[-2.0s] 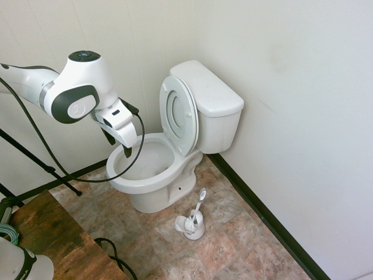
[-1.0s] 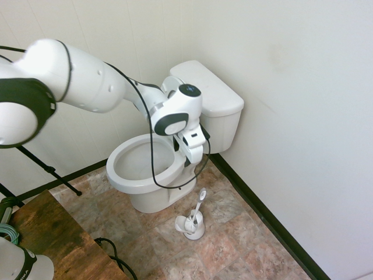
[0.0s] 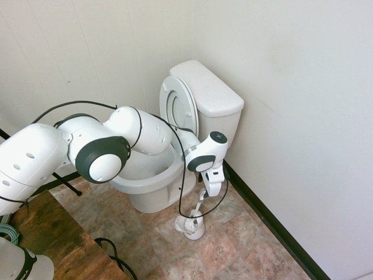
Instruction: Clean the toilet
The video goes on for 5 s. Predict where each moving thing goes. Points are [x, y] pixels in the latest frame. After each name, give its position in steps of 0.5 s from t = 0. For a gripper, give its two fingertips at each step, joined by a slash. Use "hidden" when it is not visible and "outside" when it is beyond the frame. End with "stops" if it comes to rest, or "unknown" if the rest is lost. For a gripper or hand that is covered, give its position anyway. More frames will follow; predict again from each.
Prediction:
white toilet brush: [196, 210] [196, 210] [196, 210] [196, 210] [196, 210] [194, 211] [190, 211] [185, 208] [180, 196] [155, 152] [148, 135]
robot gripper: [199, 181]/[205, 197] [198, 187]/[203, 203] [200, 190]/[205, 205] [201, 195]/[204, 201] [202, 197]/[203, 201] [197, 200]/[199, 204] [189, 202]/[190, 206] [180, 197]/[182, 201] [172, 179]/[175, 184] [143, 131]/[147, 135] [136, 115]/[139, 119]

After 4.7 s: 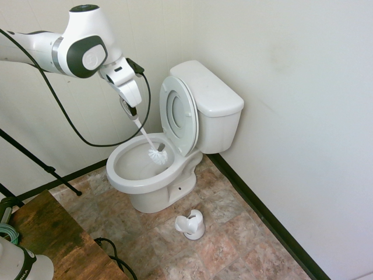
white toilet brush: [145, 133] [149, 136] [154, 140] [155, 144] [151, 149] [147, 155] [147, 157] [153, 153] [159, 150] [153, 151] [145, 143]
robot gripper: [131, 111]/[135, 115] [138, 117]/[141, 120] [145, 123]/[148, 126] [148, 129]/[150, 132] [143, 135]/[145, 138] [137, 142]/[140, 145] [137, 144]/[139, 147] [145, 139]/[147, 142] [152, 135]/[155, 138] [147, 133]/[150, 136] [136, 123]/[139, 127]

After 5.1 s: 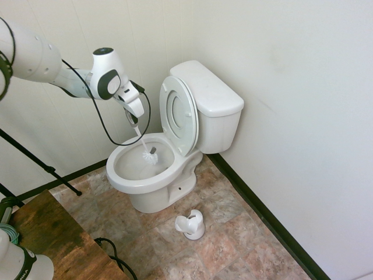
white toilet brush: [143, 140] [151, 139] [172, 158] [191, 181] [191, 193] [189, 202] [190, 203] [190, 204] [186, 206] [184, 207] [189, 209]
robot gripper: [133, 120]/[136, 123] [139, 117]/[143, 120] [163, 143]/[166, 147] [186, 173]/[189, 177] [188, 184]/[190, 189] [187, 191]/[190, 196] [188, 193]/[190, 197] [189, 194]/[191, 199] [185, 196]/[188, 201] [183, 198]/[186, 202] [191, 197]/[193, 201]

